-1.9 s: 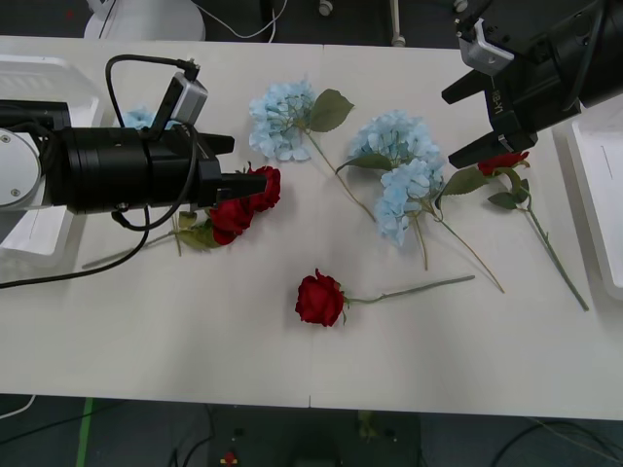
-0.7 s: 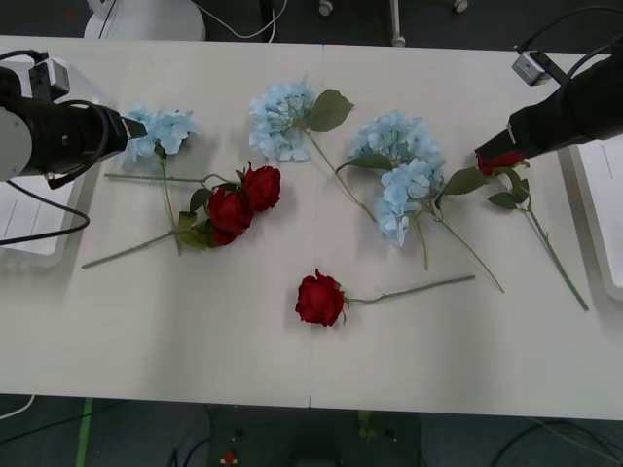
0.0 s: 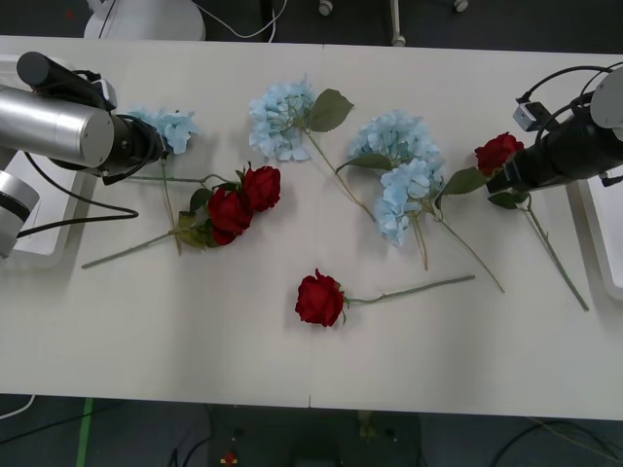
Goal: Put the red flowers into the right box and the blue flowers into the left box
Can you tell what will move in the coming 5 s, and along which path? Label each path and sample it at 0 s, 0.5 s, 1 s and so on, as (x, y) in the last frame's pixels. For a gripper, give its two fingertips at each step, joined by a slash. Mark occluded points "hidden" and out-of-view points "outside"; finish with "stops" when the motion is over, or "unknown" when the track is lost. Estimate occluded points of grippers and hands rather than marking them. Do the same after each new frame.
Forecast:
red rose: (520, 195) (520, 195) (520, 195) (514, 197) (512, 178) (526, 122) hidden hidden hidden (613, 156) (615, 177)
blue hydrangea: (162, 154) (162, 154) (162, 154) (162, 154) (162, 153) (161, 153) (160, 142) (27, 63) hidden hidden (17, 181)
red rose: (220, 183) (220, 183) (220, 183) (220, 183) (219, 183) (215, 182) (210, 180) stops
robot's left gripper: (166, 146)/(119, 162) (184, 172)/(139, 181) (184, 163)/(137, 166) (189, 166)/(142, 165) (182, 166)/(150, 164) (174, 175)/(157, 174) (163, 160)/(162, 160) (29, 82)/(29, 82) outside outside (7, 167)/outside
robot's right gripper: (491, 187)/(533, 178) (491, 194)/(534, 182) (490, 204)/(530, 196) (500, 207)/(518, 203) (508, 204)/(509, 204) (526, 130)/(527, 130) outside outside outside outside (545, 160)/(589, 137)

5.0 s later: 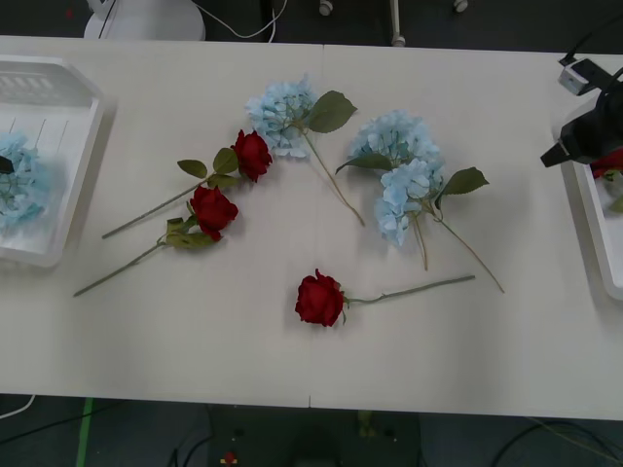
red rose: (209, 176) (209, 176) (209, 176) (209, 176) (214, 182) (215, 182) (210, 149) (217, 108) (253, 94) (322, 97) (355, 100)
blue hydrangea: (432, 208) (432, 208) (432, 208) (432, 208) (432, 208) (427, 195) (424, 161) (432, 134) (441, 141) (448, 176) (450, 183)
robot's left gripper: (7, 167)/outside (94, 143)/(45, 149) (203, 181)/(156, 167) (234, 173)/(191, 157) (248, 192)/(212, 168) (240, 174)/(237, 172) (229, 127)/(228, 127) (217, 84)/(217, 84) (249, 55)/(249, 56) (318, 59)/(317, 59) (352, 62)/(352, 62)
robot's right gripper: (545, 160)/(589, 137) (489, 219)/(521, 197) (439, 236)/(469, 211) (425, 241)/(456, 217) (430, 236)/(447, 222) (438, 225)/(438, 225) (433, 181)/(433, 181) (407, 124)/(407, 124) (461, 177)/(461, 177) (446, 210)/(467, 198) (459, 213)/(476, 198)

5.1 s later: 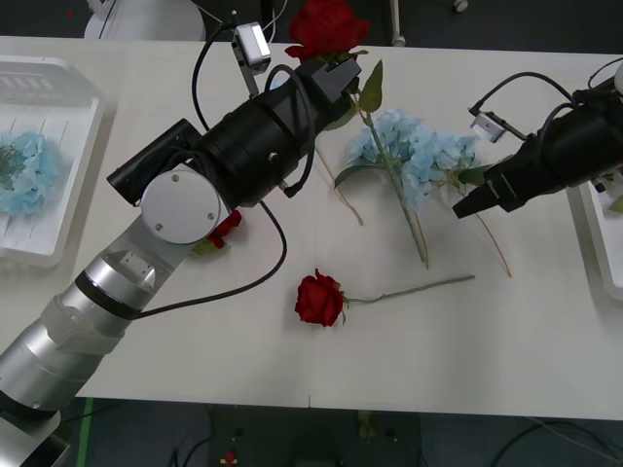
red rose: (360, 101) (362, 100) (362, 100) (362, 101) (360, 101) (356, 93) (499, 91) hidden hidden hidden hidden
red rose: (183, 239) (183, 239) (183, 239) (183, 239) (183, 239) (183, 239) (183, 239) (183, 239) (183, 238) (180, 234) (197, 182)
robot's left gripper: (354, 62)/(353, 62) (357, 58)/(357, 59) (357, 58)/(357, 58) (357, 58)/(357, 58) (349, 50)/(332, 68) (217, 112)/(191, 128) (142, 209)/(111, 170) (159, 242)/(130, 208) (193, 263)/(166, 229) (198, 237)/(188, 225) (220, 220)/(220, 219)
robot's right gripper: (456, 211)/(470, 199) (432, 203)/(434, 191) (409, 227)/(409, 210) (395, 230)/(395, 224) (394, 229)/(394, 228) (394, 212)/(394, 212) (525, 182)/(526, 182) outside outside outside outside

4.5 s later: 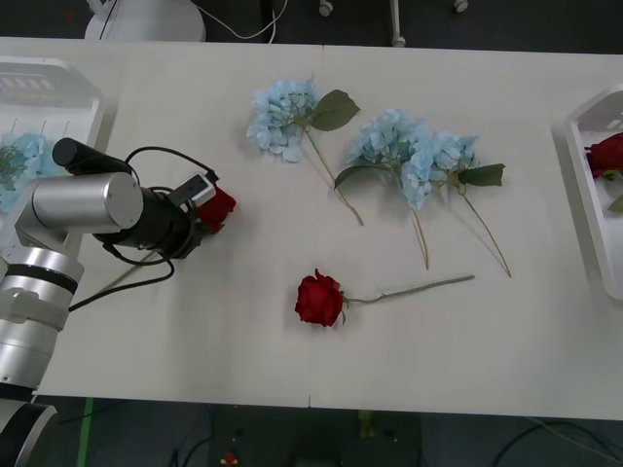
red rose: (180, 233) (199, 178) (220, 123) (276, 74) (351, 87) (354, 86) (356, 88) (379, 93) (429, 92) hidden hidden
robot's left gripper: (198, 236)/(190, 226) (222, 215)/(222, 215) (229, 127)/(229, 127) (286, 54)/(286, 55) (362, 75)/(362, 76) (367, 72)/(367, 73) (368, 70)/(365, 75) (343, 69)/(317, 98) (224, 117)/(196, 131) (211, 137)/(173, 146) (310, 124)/(265, 127)
robot's right gripper: outside outside (604, 194)/outside (487, 230)/(517, 218) (421, 217)/(438, 212) (362, 219)/(372, 215) (369, 218)/(369, 218) (370, 219)/(371, 219) (485, 192)/(486, 192) outside outside

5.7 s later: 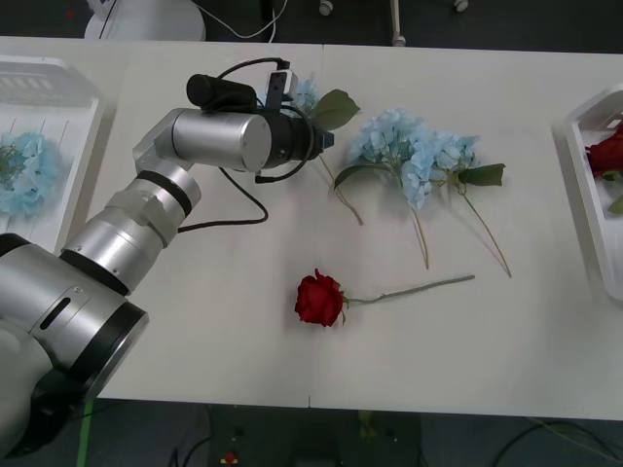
blue hydrangea: (451, 183) (451, 183) (451, 183) (451, 183) (451, 183) (449, 179) (427, 147) (391, 95) (354, 44) (297, 44) (275, 44)
robot's left gripper: (331, 137)/(286, 137) (332, 152)/(290, 160) (347, 145)/(309, 164) (330, 151)/(300, 159) (304, 158)/(303, 158) (312, 148)/(296, 150) (319, 143)/(277, 146) (262, 151)/(220, 152) (257, 145)/(213, 133) (244, 147)/(207, 145) (296, 161)/(257, 158)
robot's right gripper: outside outside (538, 218)/(572, 202) (460, 203)/(494, 193) (448, 211)/(482, 199) (456, 210)/(467, 206) (455, 196)/(456, 195) (433, 127)/(433, 127) (357, 74)/(357, 74) (293, 58)/(293, 58) (268, 62)/(268, 62)

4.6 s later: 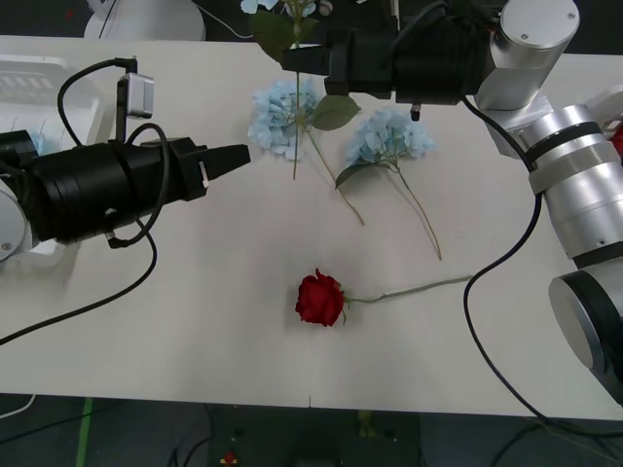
blue hydrangea: (287, 43) (273, 45) (270, 47) (260, 46) (250, 45) (199, 45) (63, 37) hidden (3, 158) (12, 147) (15, 144)
robot's left gripper: (243, 152)/(209, 152) (305, 166)/(264, 161) (318, 155)/(276, 153) (309, 148)/(299, 148) (305, 146)/(304, 146) (251, 149)/(251, 149) (84, 145)/(84, 145) outside outside outside (86, 157)/(26, 174)
robot's right gripper: (283, 56)/(283, 56) (268, 61)/(268, 61) (265, 65)/(265, 65) (264, 67)/(264, 67) (261, 69)/(265, 66) (260, 91)/(281, 76) (319, 141)/(351, 130) (359, 175)/(395, 157) (382, 183)/(419, 168) (388, 189)/(424, 172) (402, 187)/(410, 183)

